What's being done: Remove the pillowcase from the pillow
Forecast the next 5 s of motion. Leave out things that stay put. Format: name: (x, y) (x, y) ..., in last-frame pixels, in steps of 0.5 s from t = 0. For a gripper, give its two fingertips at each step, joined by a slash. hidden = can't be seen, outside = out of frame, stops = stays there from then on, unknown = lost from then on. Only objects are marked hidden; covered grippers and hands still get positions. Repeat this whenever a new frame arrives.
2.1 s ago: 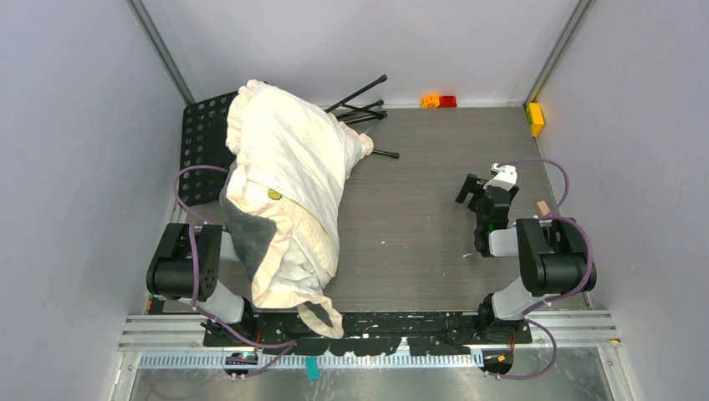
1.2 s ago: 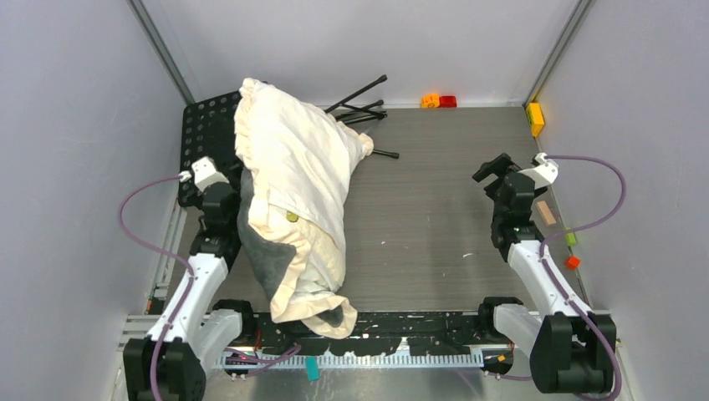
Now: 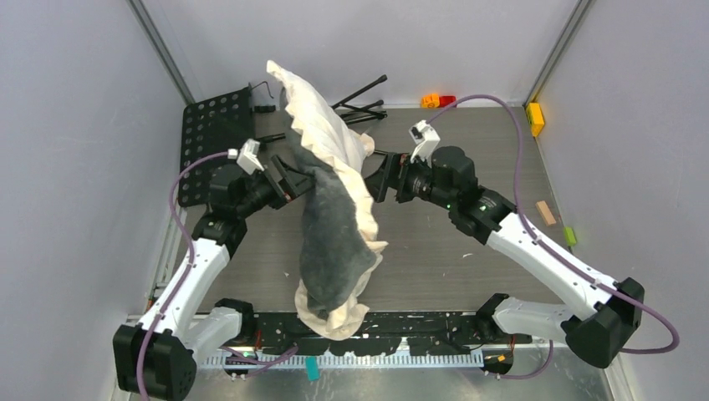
cream and grey ruffled pillowcase: (331, 202) (384, 216) (406, 238) (408, 240) (386, 240) (373, 239) (373, 239) (374, 237) (380, 235) (376, 216) (396, 200)
robot's left gripper: (303, 190)/(318, 179) (322, 212)/(345, 210) (288, 214)/(317, 217) (310, 256)/(333, 254) (314, 251)/(334, 244) (283, 236)/(311, 226) (289, 270)/(313, 256) (311, 266)/(312, 265) (302, 193)/(308, 190) (278, 166)/(308, 161) (312, 182)/(344, 200)
robot's right gripper: (358, 185)/(383, 181) (430, 176)/(464, 181) (419, 202)/(455, 207) (424, 248)/(456, 258) (376, 257)/(394, 259) (405, 209)/(436, 217) (420, 227)/(448, 236) (407, 247)/(410, 247) (384, 253)/(385, 253) (377, 184)/(377, 184) (387, 160)/(388, 160)

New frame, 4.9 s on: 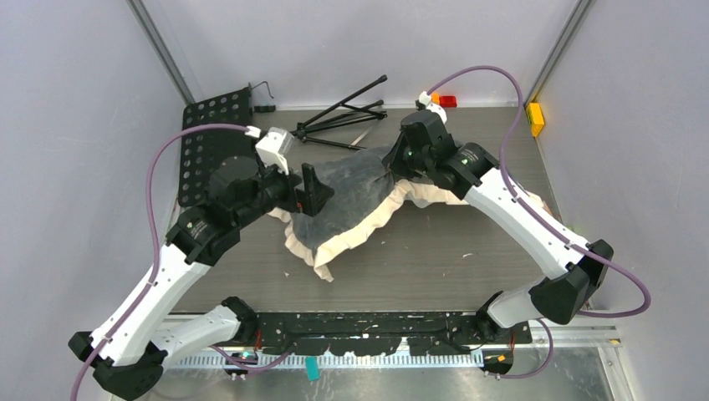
cream and grey ruffled pillowcase: (394, 200) (396, 201) (394, 205) (382, 193) (362, 173) (348, 173) stops
robot's left gripper: (302, 178)/(333, 189) (348, 196)/(374, 227) (350, 201)/(356, 209) (350, 196)/(351, 197) (305, 130)/(306, 130) (278, 143)/(296, 133) (225, 138)/(263, 127) (228, 172)/(263, 161) (259, 197)/(290, 188) (267, 205)/(295, 196) (270, 202)/(297, 191)
robot's right gripper: (385, 162)/(386, 162) (386, 161)/(387, 162) (384, 162)/(388, 163) (407, 158)/(436, 160) (426, 173)/(457, 173) (406, 184)/(437, 183) (390, 189)/(419, 188) (384, 177)/(413, 182) (416, 193)/(416, 193) (422, 184)/(447, 197) (399, 168)/(424, 181)

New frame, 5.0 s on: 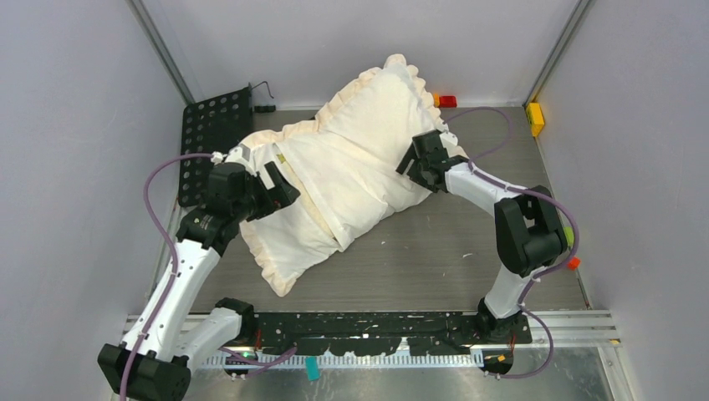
cream and grey ruffled pillowcase: (345, 172) (361, 202) (374, 212) (374, 212) (375, 211) (378, 211) (377, 212) (372, 214) (368, 214) (371, 214) (382, 214)
pale yellow quilted pillow: (345, 172) (362, 199) (374, 209) (374, 209) (375, 209) (377, 208) (376, 209) (371, 210) (369, 210) (373, 210) (385, 210)
robot's left gripper: (271, 204)/(298, 192) (286, 214)/(309, 203) (305, 221)/(325, 218) (298, 222)/(308, 220) (293, 225)/(306, 221) (298, 221)/(319, 216) (297, 223)/(298, 223) (301, 224)/(302, 224) (290, 233)/(295, 230) (283, 237)/(286, 235) (307, 243)/(310, 241)
robot's right gripper: (401, 170)/(423, 182) (439, 193)/(439, 193) (392, 201)/(423, 203) (334, 222)/(363, 216) (361, 219)/(363, 219) (366, 211)/(366, 211) (368, 209)/(369, 209) (314, 213)/(342, 205) (330, 227)/(352, 218) (354, 217)/(379, 206) (323, 203)/(351, 190)

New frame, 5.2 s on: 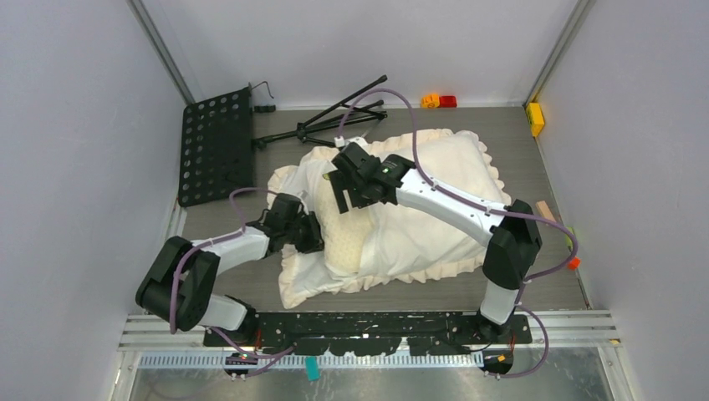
cream and grey ruffled pillowcase: (387, 214) (404, 213) (405, 212) (407, 209) (410, 205) (413, 201) (414, 201) (412, 207) (412, 212) stops
pale yellow quilted pillow: (390, 209) (408, 206) (411, 205) (420, 201) (425, 197) (430, 193) (431, 193) (423, 200) (417, 208) (415, 210) (412, 212)
robot's left gripper: (330, 247)/(333, 245) (328, 229)/(332, 227) (324, 241)/(327, 239) (324, 236)/(326, 235) (318, 226)/(322, 224) (327, 216)/(331, 215) (333, 208)/(337, 206) (312, 196)/(335, 189) (334, 222)/(347, 201) (338, 225)/(349, 202) (348, 220)/(351, 217)
robot's right gripper: (344, 205)/(372, 196) (337, 230)/(365, 219) (355, 229)/(356, 228) (375, 190)/(376, 190) (385, 188)/(385, 188) (419, 179)/(420, 179) (435, 173)/(435, 173) (379, 193)/(379, 193) (359, 201)/(367, 201) (370, 197)/(395, 194) (380, 209)/(392, 208)

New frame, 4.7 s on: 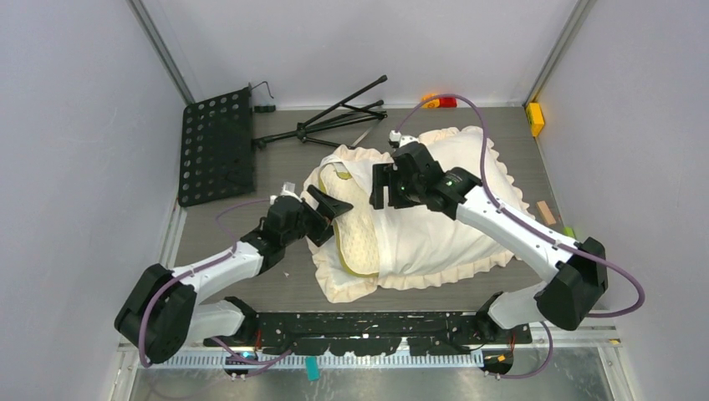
cream and grey ruffled pillowcase: (412, 214) (412, 216) (402, 222) (396, 225) (398, 226) (403, 227) (400, 223) (396, 221) (387, 219) (388, 221) (355, 219)
pale yellow quilted pillow: (415, 210) (410, 213) (398, 216) (391, 219) (388, 219) (373, 214) (361, 211) (357, 215) (351, 218) (351, 221) (319, 214)
robot's left gripper: (338, 227)/(351, 205) (347, 209)/(348, 208) (329, 197)/(330, 197) (329, 201)/(330, 201) (323, 203)/(324, 203) (302, 195)/(304, 194) (277, 191)/(279, 190) (277, 202)/(278, 201) (267, 217)/(268, 215) (267, 222)/(268, 220) (236, 206)/(238, 204)
robot's right gripper: (371, 201)/(397, 198) (398, 196)/(402, 197) (391, 185)/(416, 188) (341, 196)/(365, 193) (373, 197)/(387, 197) (404, 195)/(417, 197) (410, 185)/(435, 192) (428, 184)/(456, 195) (448, 214)/(475, 233) (451, 228)/(452, 229) (480, 181)/(480, 181)

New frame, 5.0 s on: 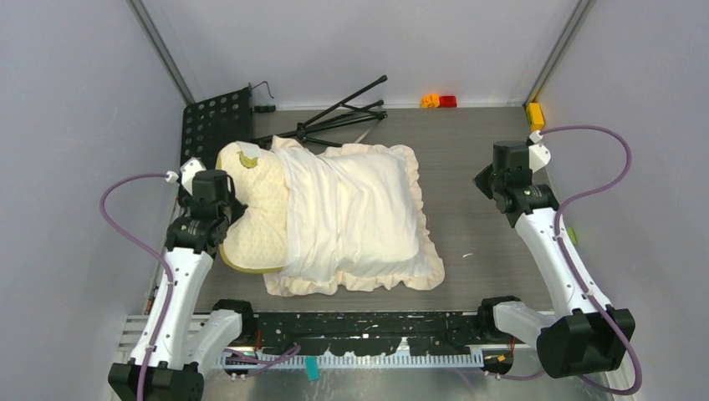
cream and grey ruffled pillowcase: (353, 219) (353, 220) (353, 220) (352, 220) (351, 220) (363, 216) (388, 216) (392, 203) (407, 212) (418, 218) (416, 218)
pale yellow quilted pillow: (318, 214) (318, 217) (319, 217) (319, 217) (319, 217) (326, 215) (329, 207) (318, 184) (320, 196) (320, 204) (317, 207)
robot's left gripper: (234, 206)/(236, 204) (237, 213)/(239, 212) (240, 214)/(242, 213) (239, 215)/(241, 213) (240, 214)/(241, 213) (244, 214)/(246, 213) (242, 194)/(244, 193) (208, 169)/(210, 167) (208, 179)/(210, 177) (215, 196)/(242, 179) (241, 169)/(280, 171)
robot's right gripper: (481, 179)/(481, 179) (428, 216)/(449, 233) (417, 240)/(439, 256) (427, 240)/(452, 253) (418, 248)/(441, 251) (454, 225)/(454, 225) (507, 200)/(507, 200) (532, 190)/(532, 190) (545, 188)/(545, 188) (495, 185)/(512, 211) (445, 210)/(469, 230)

